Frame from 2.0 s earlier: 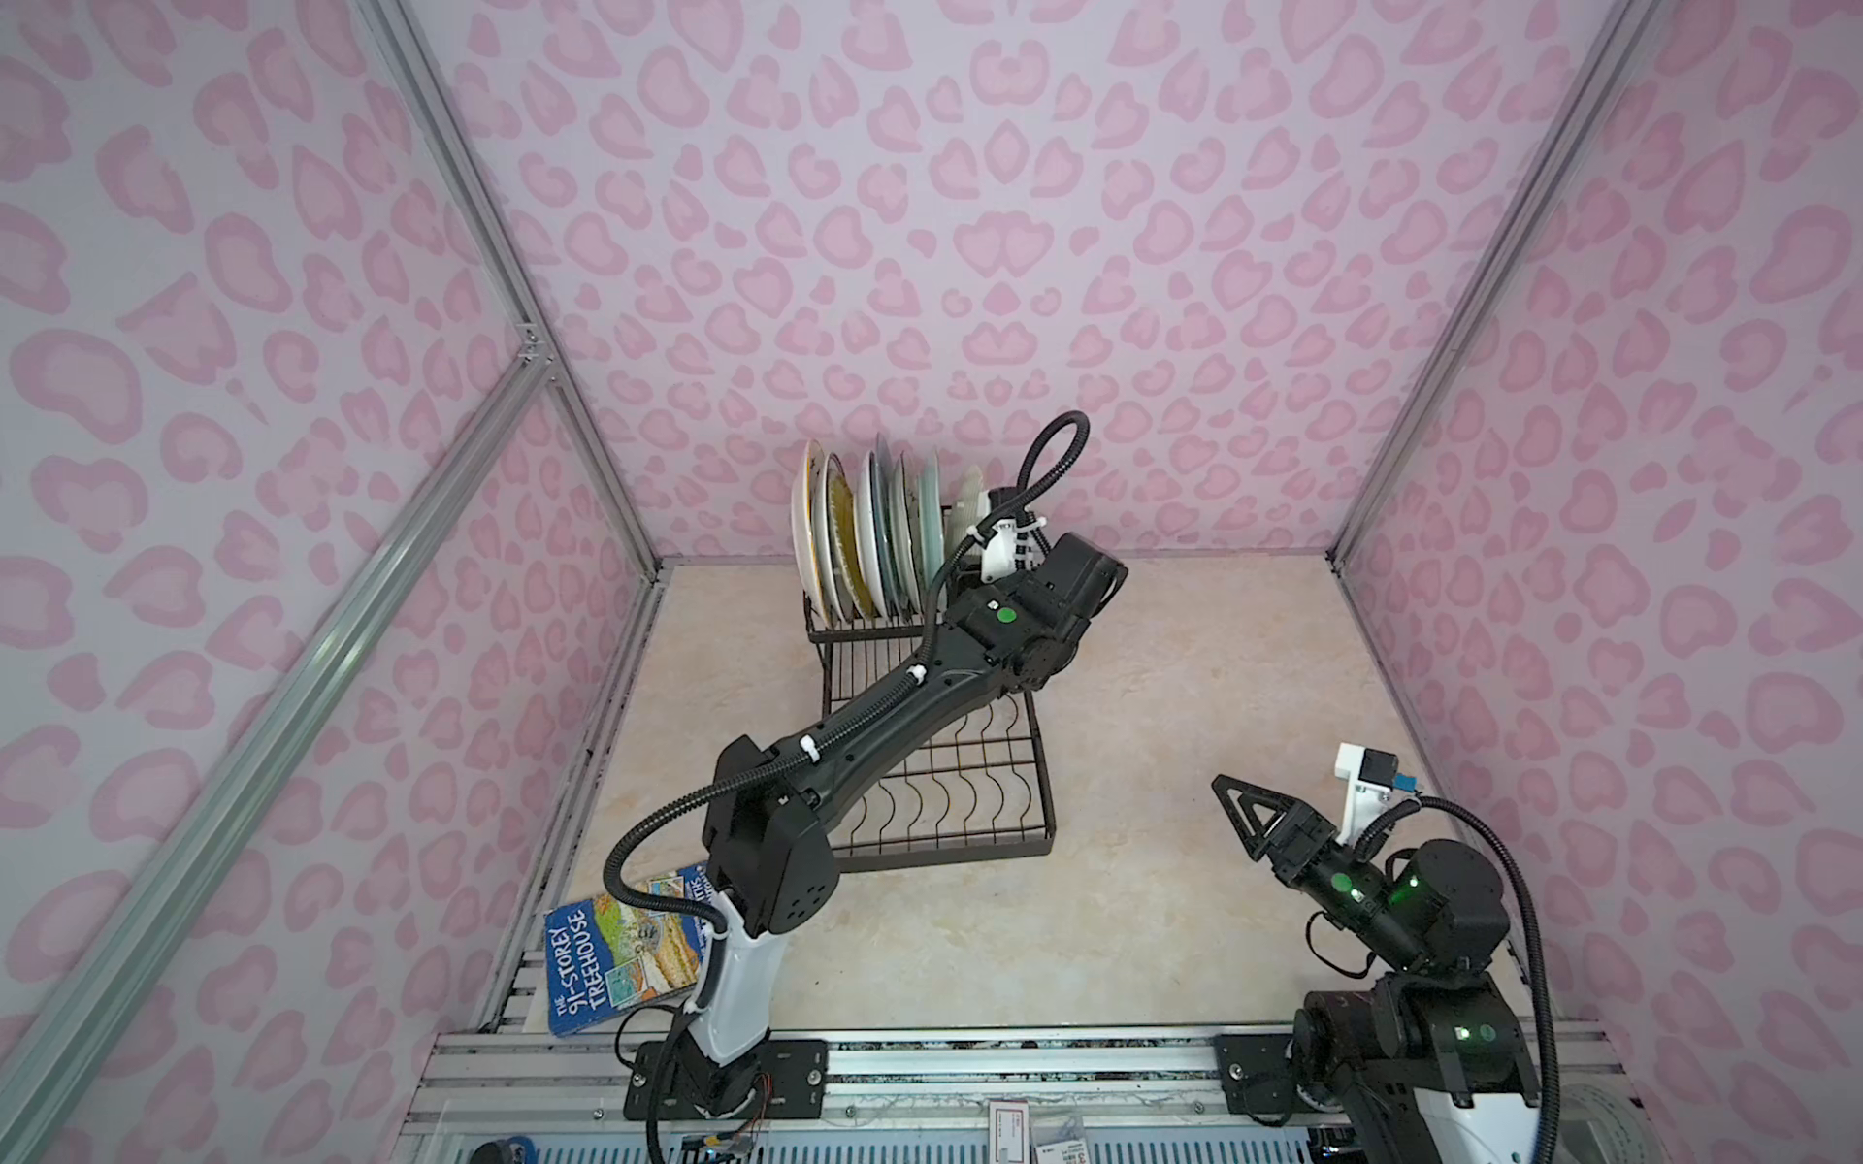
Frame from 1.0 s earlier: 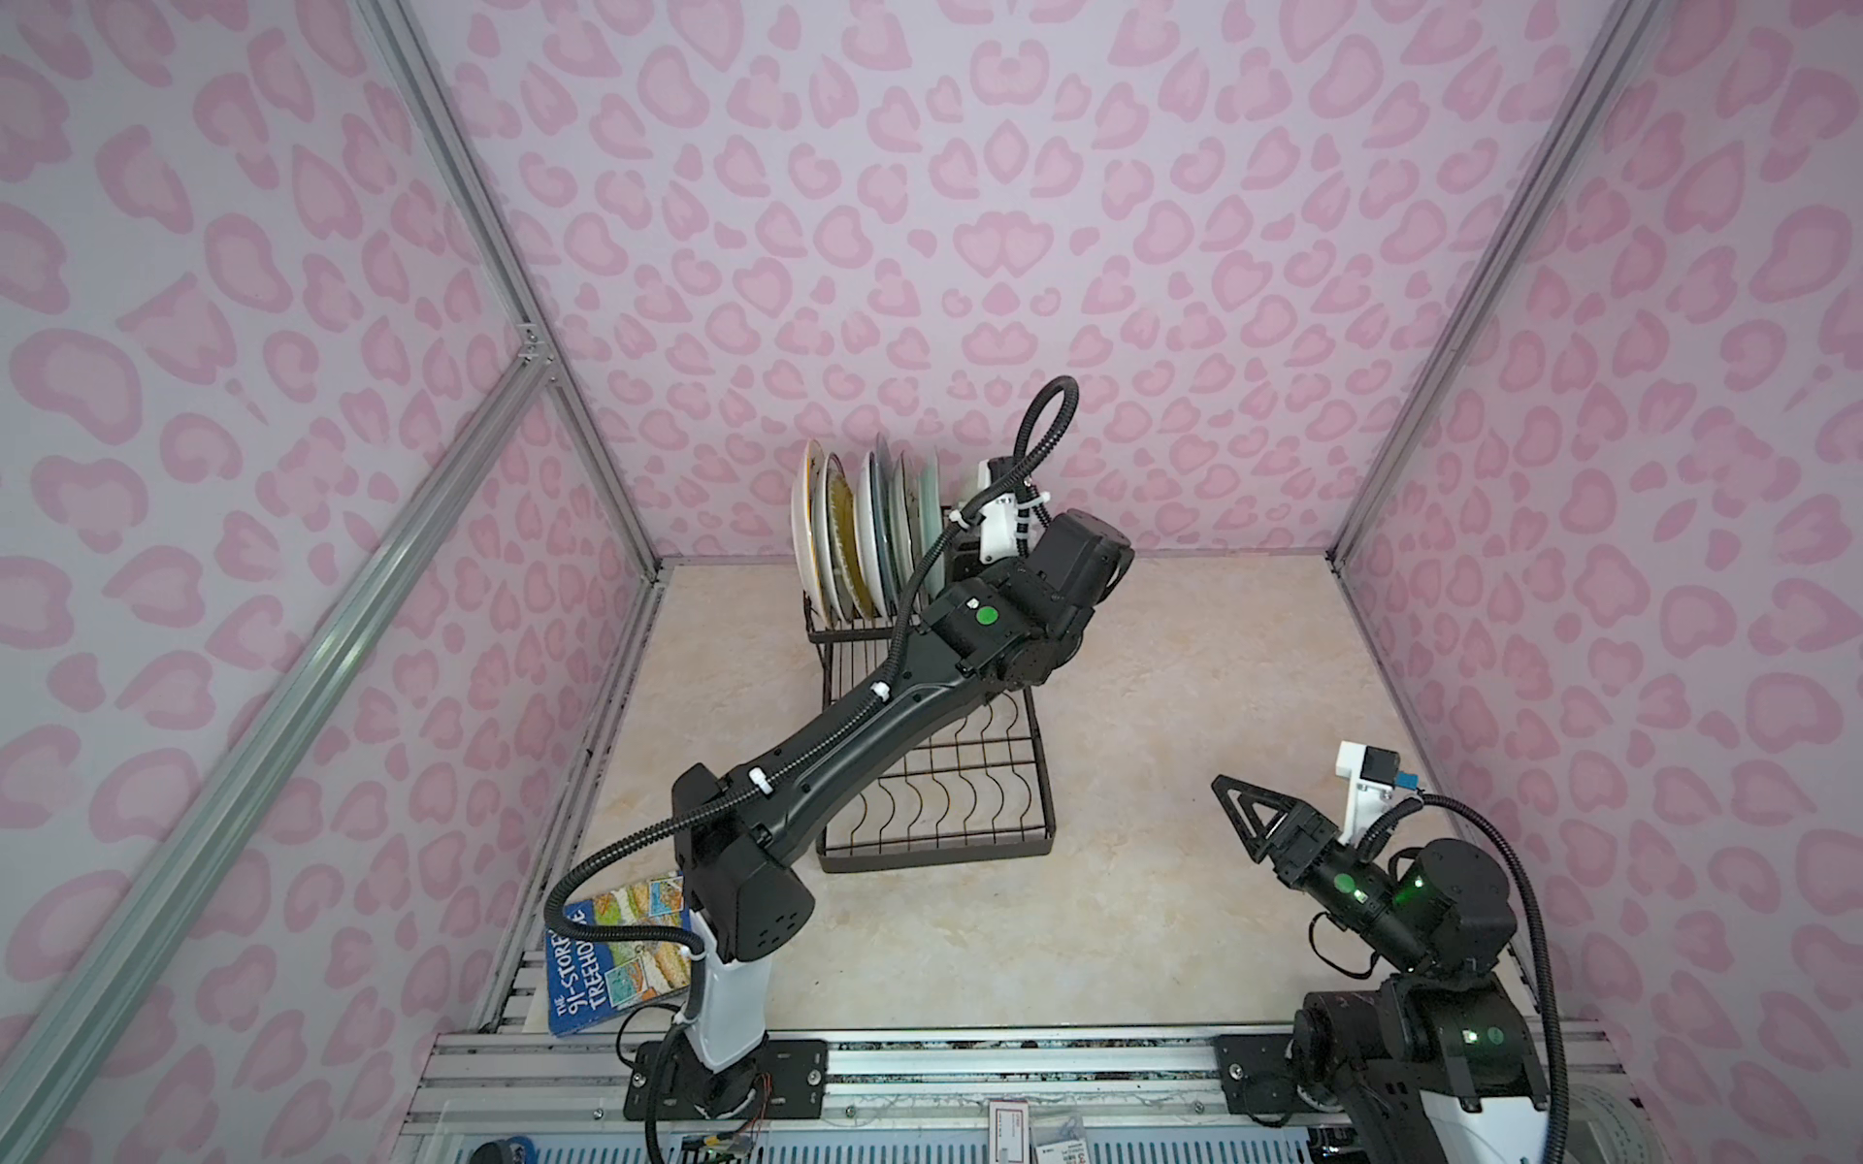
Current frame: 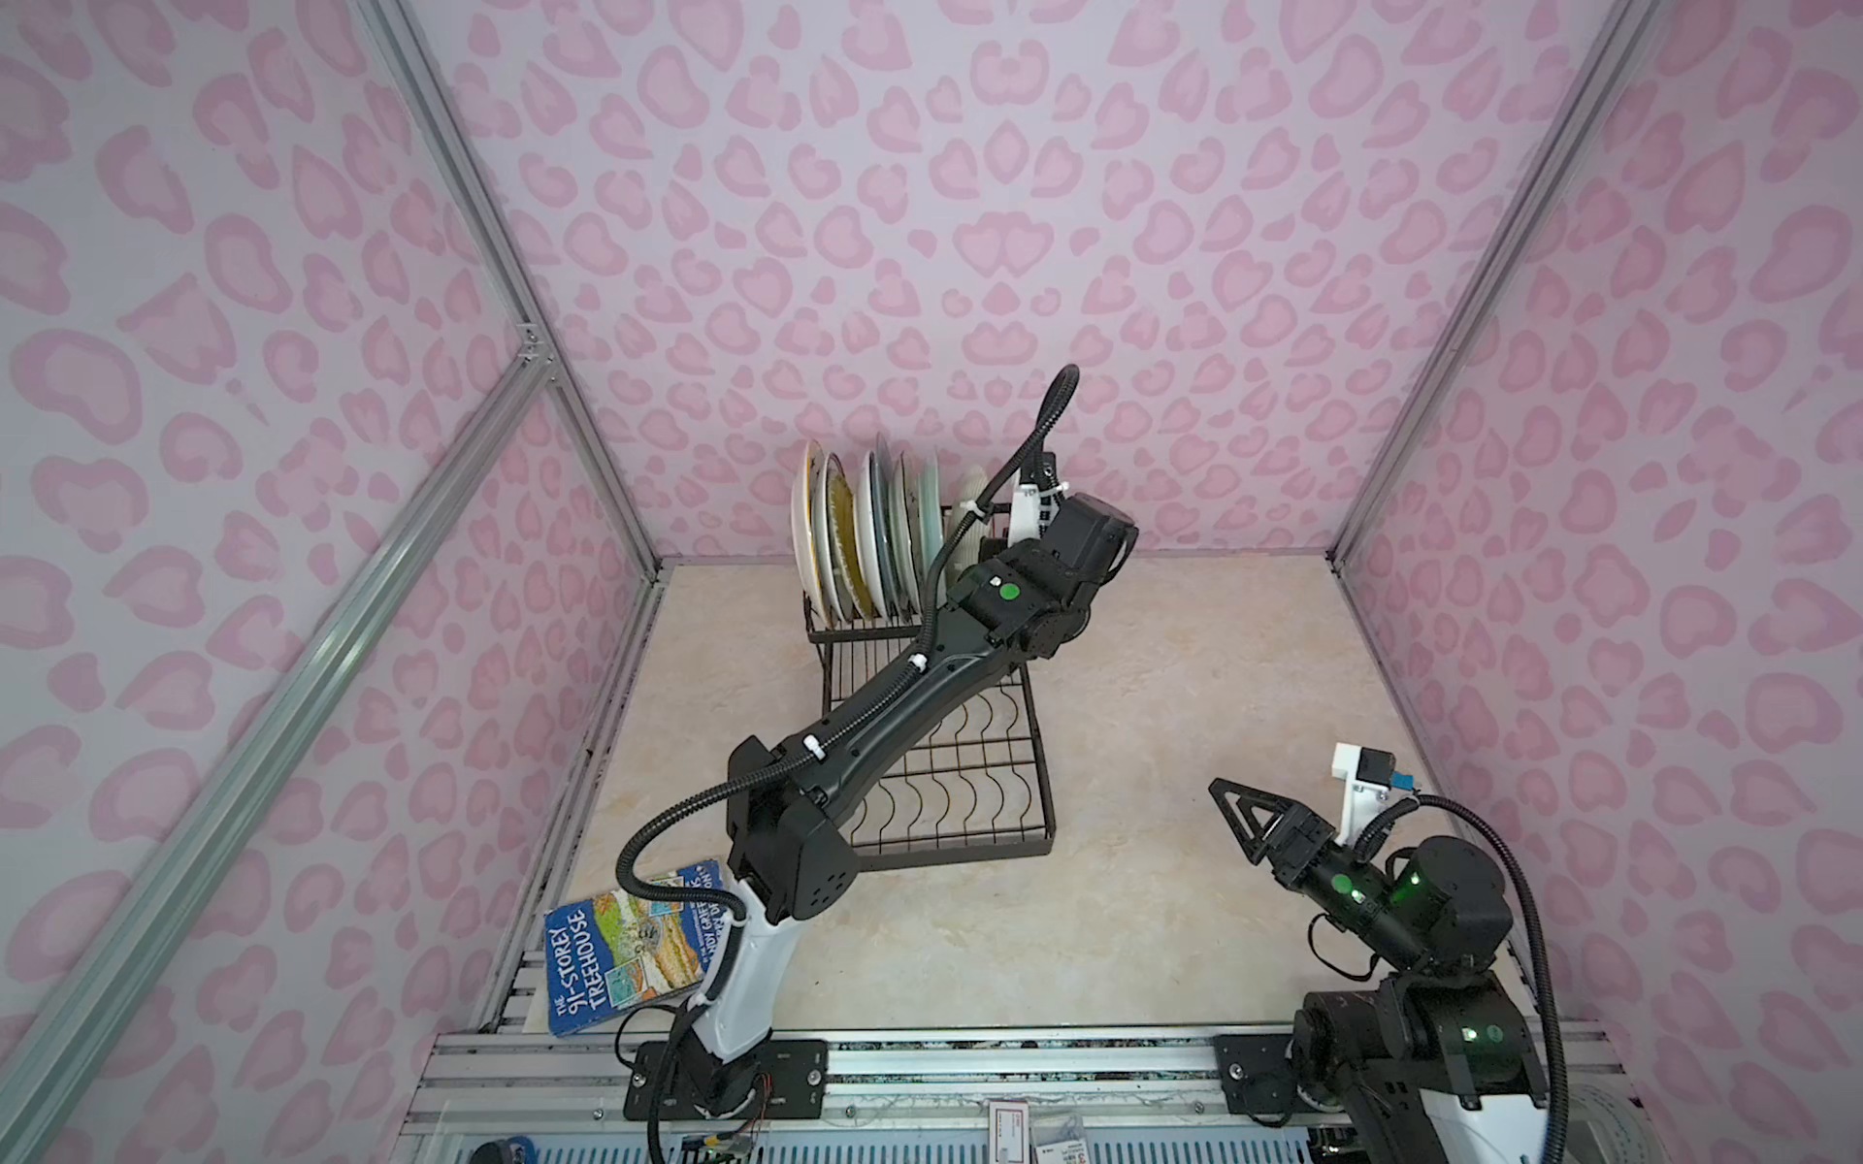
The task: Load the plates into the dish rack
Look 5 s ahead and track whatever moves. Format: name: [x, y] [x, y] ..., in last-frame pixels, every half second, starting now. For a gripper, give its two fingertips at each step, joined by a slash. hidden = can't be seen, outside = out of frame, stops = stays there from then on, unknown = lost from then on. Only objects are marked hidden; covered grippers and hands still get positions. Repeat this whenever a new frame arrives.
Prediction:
robot's left gripper: [1010, 534]/[1014, 534] [996, 523]/[1000, 523] [978, 518]/[982, 518] [962, 516]/[967, 516] [954, 509]/[960, 509] [964, 486]/[980, 486] [865, 587]/[943, 592] [767, 802]/[851, 798] [788, 803]/[844, 784] [809, 784]/[830, 778] [821, 781]/[823, 781]
robot's right gripper: [1214, 783]/[1238, 799] [1211, 779]/[1236, 796] [1201, 781]/[1228, 797] [1185, 788]/[1215, 802] [1162, 797]/[1197, 808] [1143, 802]/[1184, 812] [1100, 807]/[1151, 805] [1052, 789]/[1106, 781] [1024, 764]/[1062, 759] [1027, 777]/[1045, 775] [1033, 777]/[1042, 776]

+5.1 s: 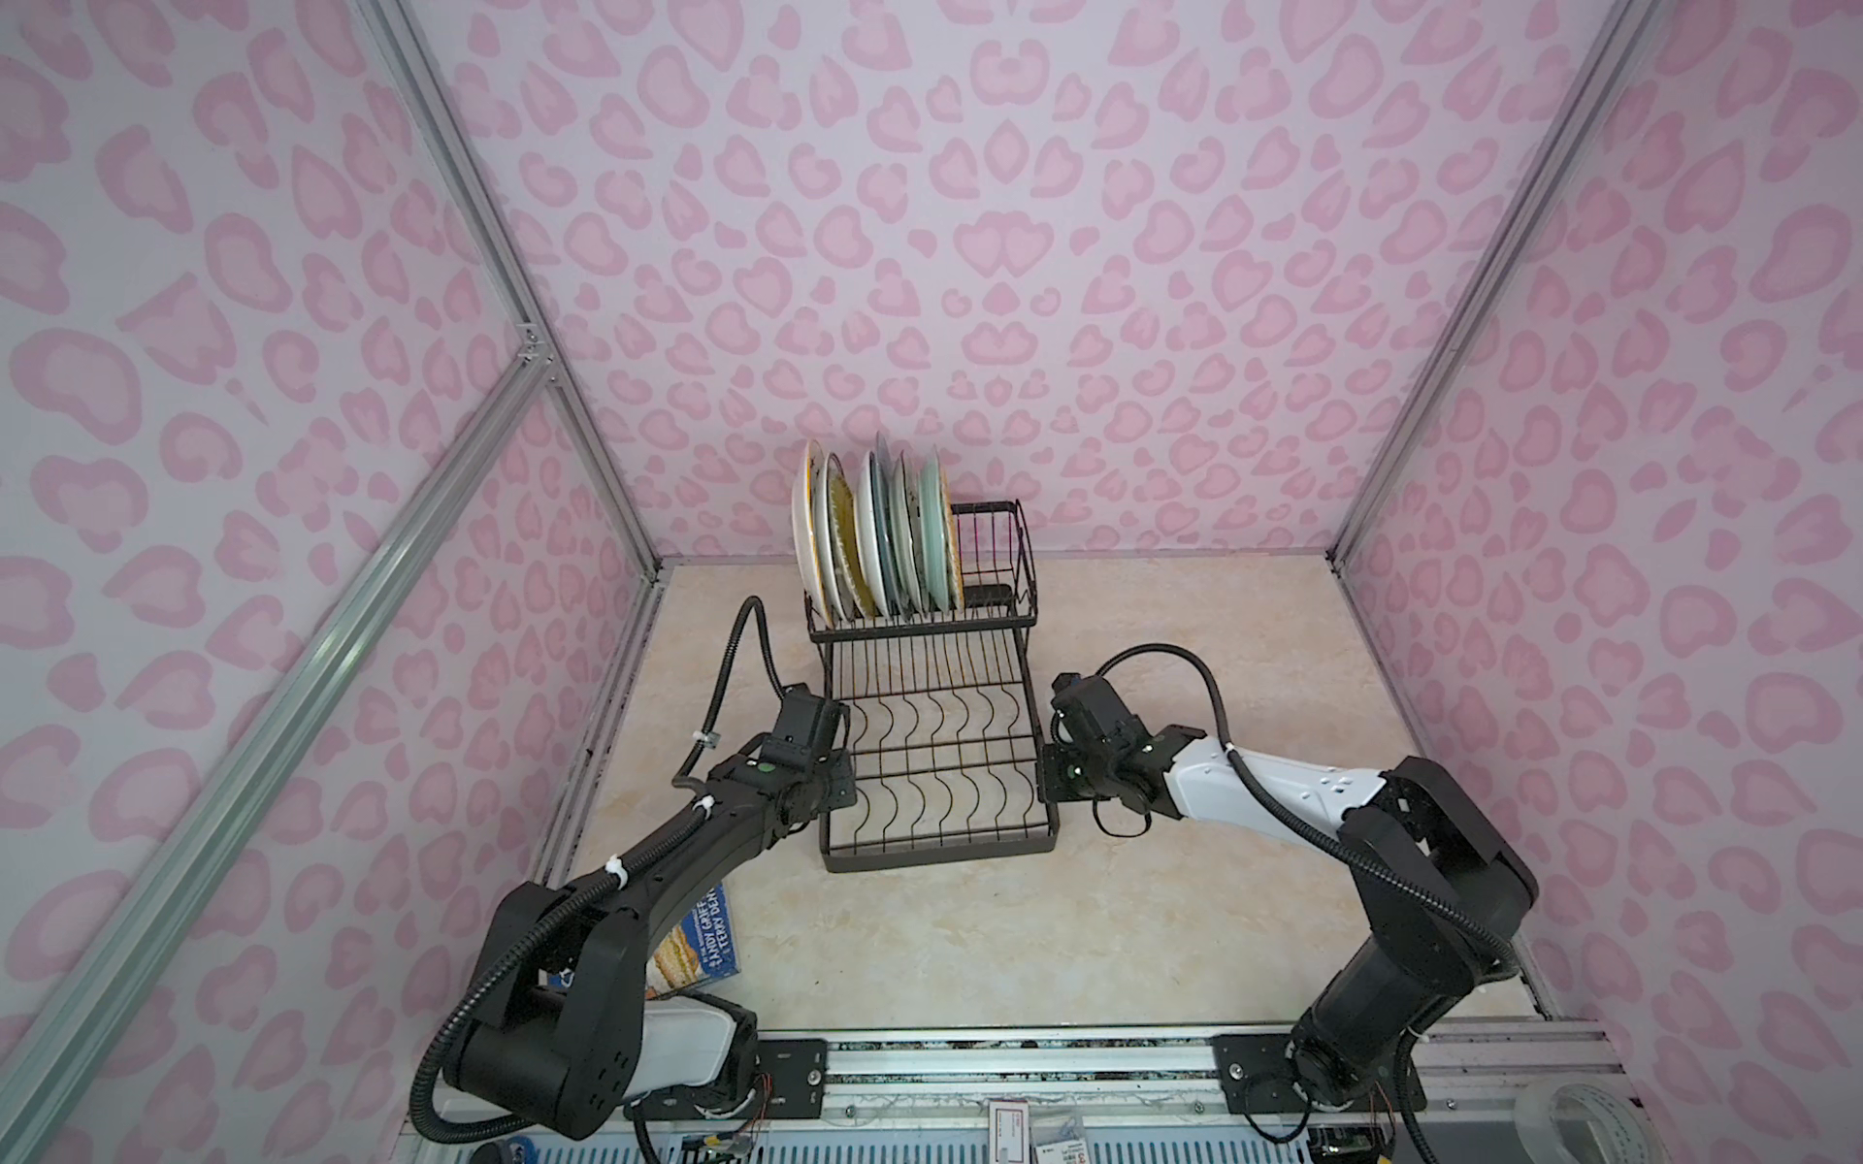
black wire dish rack with plates: [934, 695] [961, 687] [1033, 695] [1041, 713] stops
small cream plate: [952, 541] [978, 538] [1071, 544] [1075, 559] stops
robot's left gripper: [823, 781]/[826, 780] [854, 776]/[857, 776] [918, 771]/[921, 771] [926, 796]/[929, 796] [914, 804]/[927, 801] [882, 778]/[920, 771] [733, 772]/[814, 738] [655, 797]/[728, 750] [668, 772]/[741, 738] [676, 746]/[750, 719] [684, 726]/[758, 706]
robot's right gripper: [1037, 774]/[1042, 774] [1065, 767]/[1068, 767] [1133, 788]/[1136, 789] [1144, 803]/[1147, 803] [1139, 812]/[1148, 813] [1124, 777]/[1174, 784] [1190, 731]/[1259, 750] [1244, 737]/[1318, 763] [1272, 736]/[1348, 763] [1264, 728]/[1341, 750] [1235, 719]/[1312, 729]

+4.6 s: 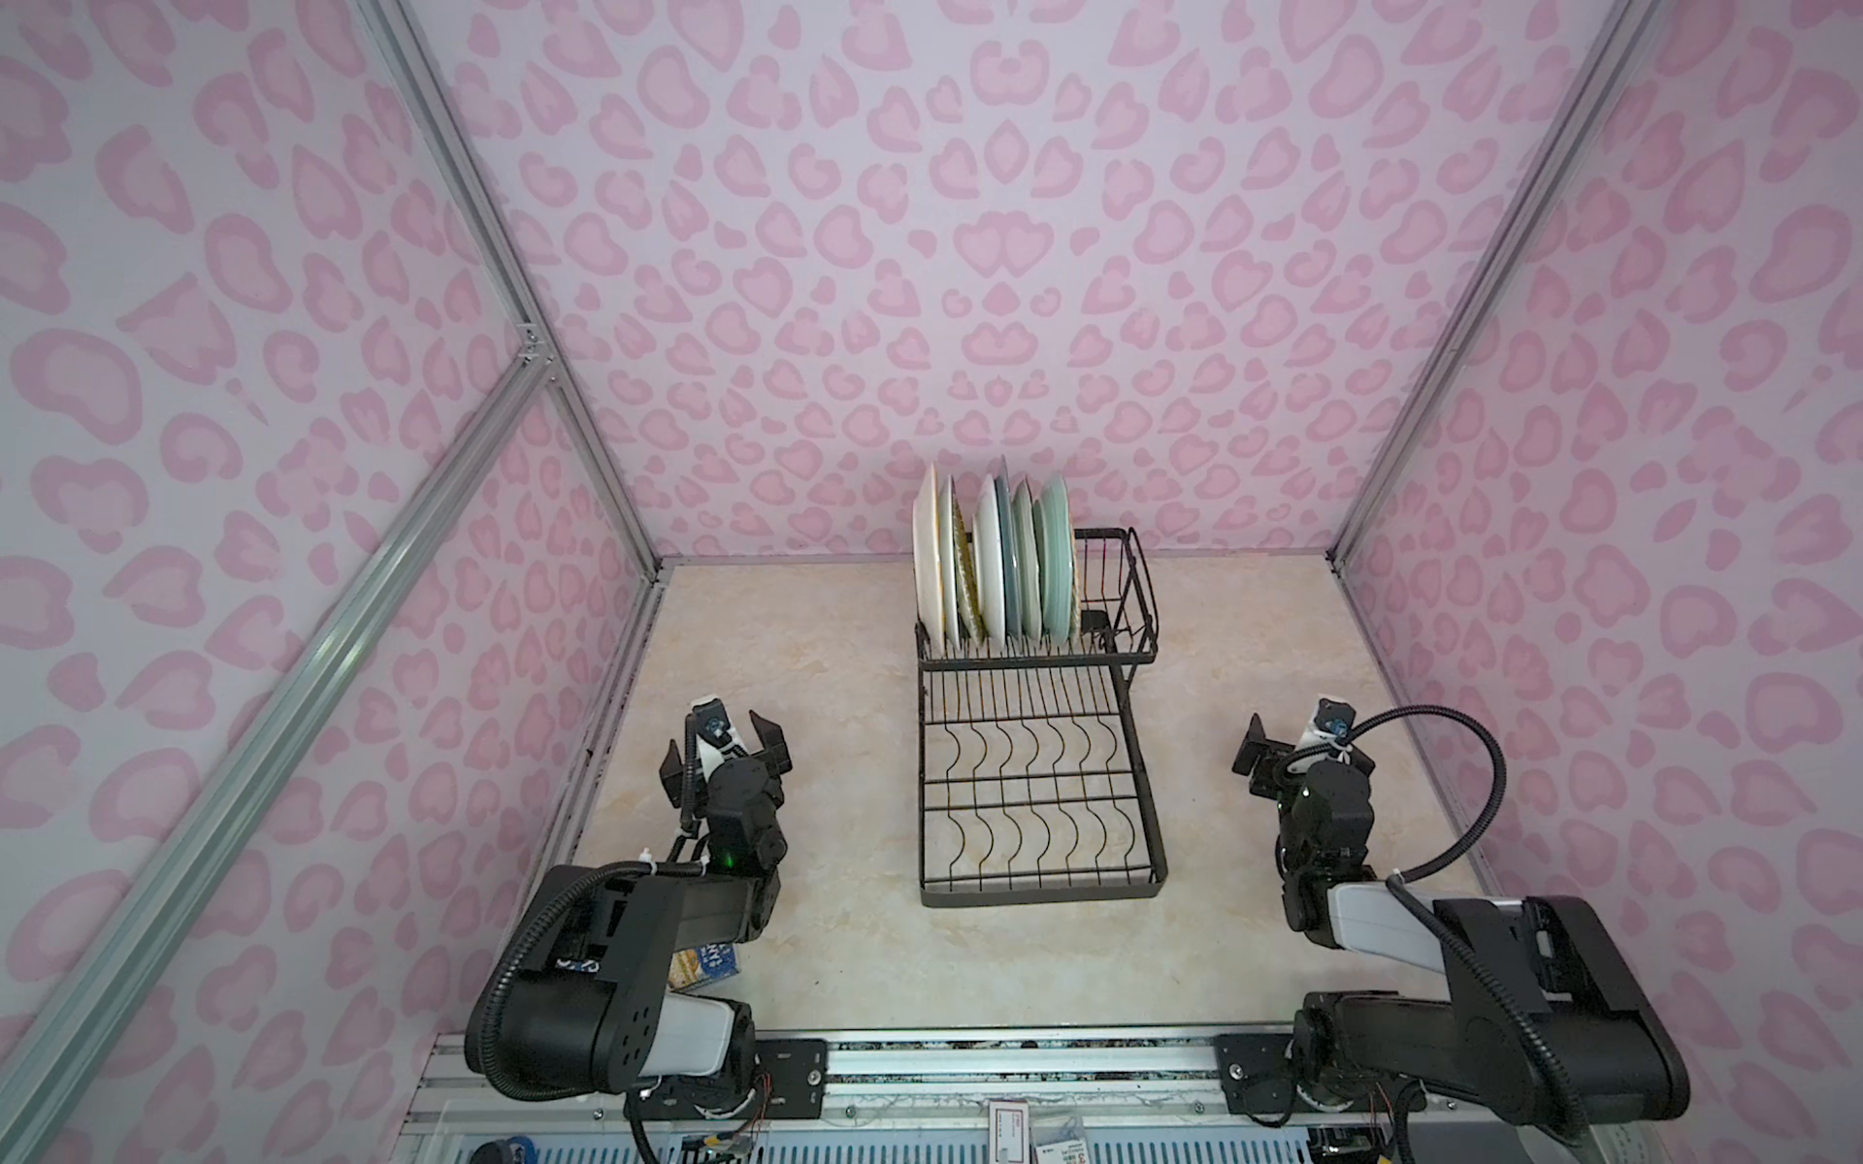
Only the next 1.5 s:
robot's right gripper: [1257, 719]/[1335, 738] [1234, 702]/[1311, 711] stops

